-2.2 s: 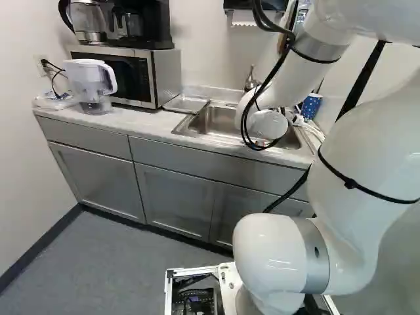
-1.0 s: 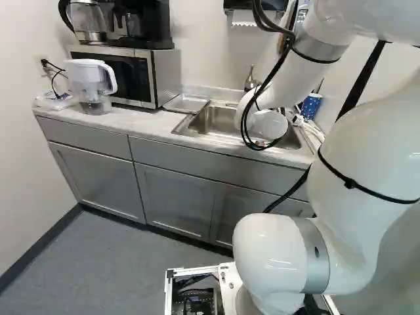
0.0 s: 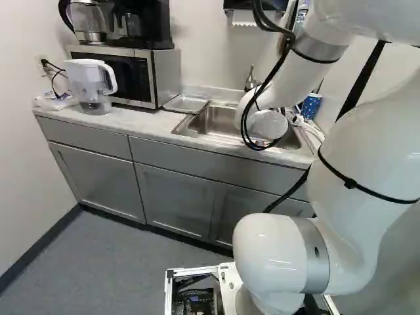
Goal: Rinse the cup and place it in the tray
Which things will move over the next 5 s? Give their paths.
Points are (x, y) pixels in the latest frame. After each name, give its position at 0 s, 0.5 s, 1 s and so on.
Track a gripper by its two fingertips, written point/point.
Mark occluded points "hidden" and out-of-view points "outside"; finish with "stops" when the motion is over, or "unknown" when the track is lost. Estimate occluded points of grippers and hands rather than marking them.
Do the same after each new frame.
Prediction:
robot gripper: (244, 122)/(277, 127) (246, 122)/(275, 127) (248, 123)/(273, 127) (251, 123)/(270, 126) (253, 123)/(268, 126) (253, 123)/(268, 126) (252, 123)/(267, 125) (247, 120)/(262, 123) (241, 117)/(255, 120) (236, 112)/(251, 115) (234, 105)/(249, 108)

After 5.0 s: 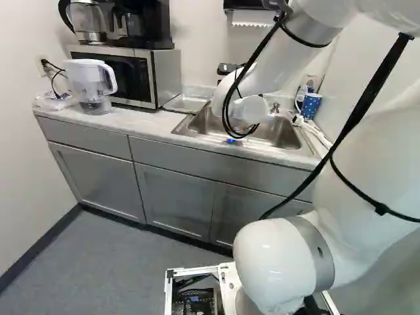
robot gripper: (234, 105)/(249, 108) (234, 100)/(246, 106) (233, 96)/(244, 104) (233, 93)/(242, 104) (236, 92)/(240, 105) (238, 91)/(238, 106) (240, 91)/(236, 106) (241, 92)/(234, 105) stops

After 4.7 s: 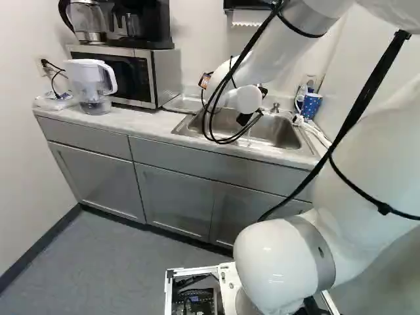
robot gripper: (243, 94)/(232, 102) (243, 94)/(232, 103) (242, 93)/(233, 104) (241, 92)/(234, 105) (240, 91)/(235, 105) (238, 91)/(237, 105) (236, 92)/(240, 105) (234, 93)/(241, 104) (232, 95)/(243, 102) (231, 97)/(244, 100) (225, 96)/(240, 98)

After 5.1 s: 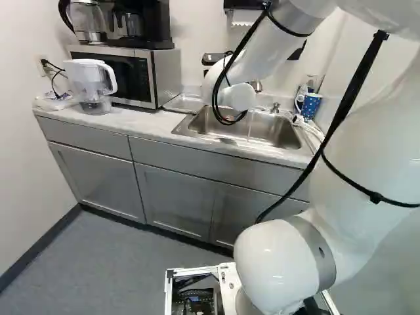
robot gripper: (224, 95)/(238, 97) (209, 93)/(224, 94) (200, 92)/(214, 94) (190, 92)/(205, 93) (184, 92)/(199, 94) (183, 92)/(201, 94) (182, 93)/(202, 95) (178, 89)/(206, 93) (178, 83)/(208, 87) (179, 78)/(209, 81) (184, 72)/(214, 75)

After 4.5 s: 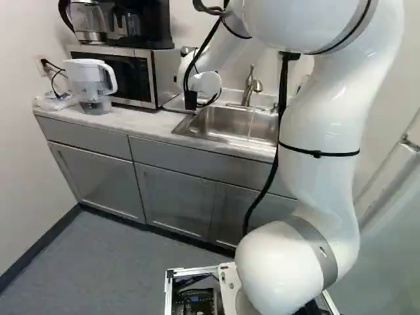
robot gripper: (179, 78)/(209, 81) (184, 72)/(214, 75) (188, 66)/(219, 69) (198, 64)/(229, 68) (208, 63)/(238, 67) (214, 58)/(244, 62) (219, 53)/(249, 57) (223, 50)/(253, 54) (226, 53)/(255, 57) (227, 56)/(257, 59) (227, 58)/(257, 61)

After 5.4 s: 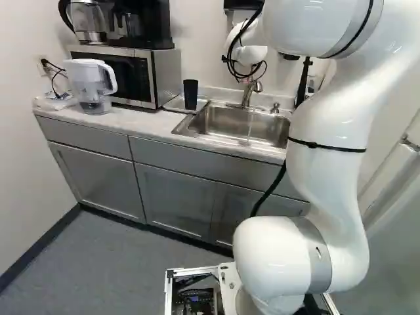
robot gripper: (228, 59)/(258, 62) (229, 60)/(259, 64) (230, 61)/(261, 64) (231, 62)/(262, 65) (235, 65)/(267, 69) (239, 72)/(271, 75) (237, 88)/(269, 92) (236, 101)/(268, 105) (236, 106)/(267, 109) (236, 95)/(268, 99) (236, 83)/(268, 87)

